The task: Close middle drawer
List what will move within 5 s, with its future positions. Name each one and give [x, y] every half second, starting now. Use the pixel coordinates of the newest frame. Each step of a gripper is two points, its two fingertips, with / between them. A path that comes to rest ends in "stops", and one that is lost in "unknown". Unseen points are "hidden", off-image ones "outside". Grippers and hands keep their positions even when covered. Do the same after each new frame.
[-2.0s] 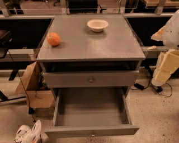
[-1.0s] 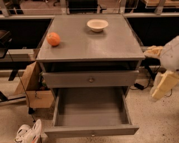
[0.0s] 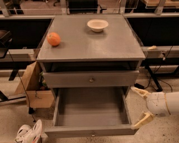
robot gripper: [131, 88]/[132, 128] [132, 90]/[131, 129] [133, 97]/[130, 132] [131, 105]/[128, 137] [130, 109]/[126, 139] [125, 110]/[123, 141] [119, 111]/[118, 142] [115, 109]/[116, 140] [115, 109]/[116, 138] [115, 112]/[115, 134] [114, 120]/[113, 128]

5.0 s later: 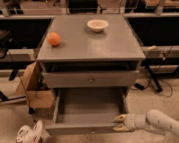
gray drawer with metal knob: [91, 110] [91, 109] [91, 109] [91, 108] [91, 108] [91, 108] [91, 108] [91, 104] [91, 101] [91, 100] [91, 100]
robot gripper: [114, 120]/[113, 128] [114, 119]/[113, 127] [114, 118]/[113, 126] [115, 114]/[113, 125] [116, 105]/[114, 127] [116, 102]/[114, 128] [112, 107]/[113, 125] [112, 111]/[111, 119] [112, 111]/[110, 116] [111, 110]/[110, 115] [110, 109]/[109, 114]

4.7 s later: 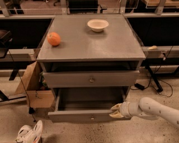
gray drawer with metal knob: [91, 100] [91, 100] [91, 99] [91, 99] [91, 99] [91, 99] [91, 98] stops
robot gripper: [110, 109]/[109, 115] [110, 109]/[109, 114] [109, 103]/[107, 114] [111, 95]/[107, 117] [112, 92]/[108, 118] [110, 95]/[107, 115] [109, 100]/[107, 112] [108, 104]/[107, 110] stops

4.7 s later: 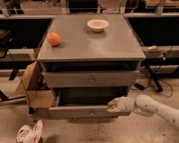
robot gripper: [108, 104]/[107, 110] [108, 105]/[107, 110] [108, 105]/[107, 110] [110, 102]/[107, 110] [114, 92]/[108, 110] [116, 87]/[108, 110] [113, 89]/[108, 110] [110, 96]/[107, 110] [109, 101]/[107, 110] stops

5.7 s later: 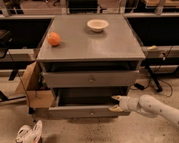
gray drawer with metal knob: [91, 96] [91, 96] [91, 96] [91, 96] [91, 96] [91, 96] [91, 96] [91, 96] [91, 95] [91, 94] [91, 92]
robot gripper: [112, 97]/[109, 109] [116, 92]/[112, 116] [117, 95]/[113, 118] [117, 106]/[115, 115] [115, 111]/[115, 114] [113, 111]/[113, 114] [111, 112]/[111, 113] [110, 111]/[110, 112] [109, 111]/[109, 112] [110, 108]/[109, 116] [111, 105]/[109, 121]

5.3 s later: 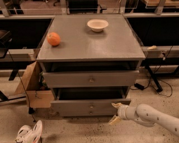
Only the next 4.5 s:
gray drawer with metal knob: [91, 91] [91, 91] [91, 91] [91, 91] [91, 90] [91, 90] [91, 89] [91, 87] stops
robot gripper: [112, 104]/[109, 124] [111, 104]/[107, 117] [107, 104]/[106, 105] [107, 104]/[106, 105] [107, 103]/[106, 104] [107, 104]/[107, 105] [108, 101]/[106, 106] [111, 97]/[106, 113] [112, 96]/[106, 115] [113, 96]/[106, 115]

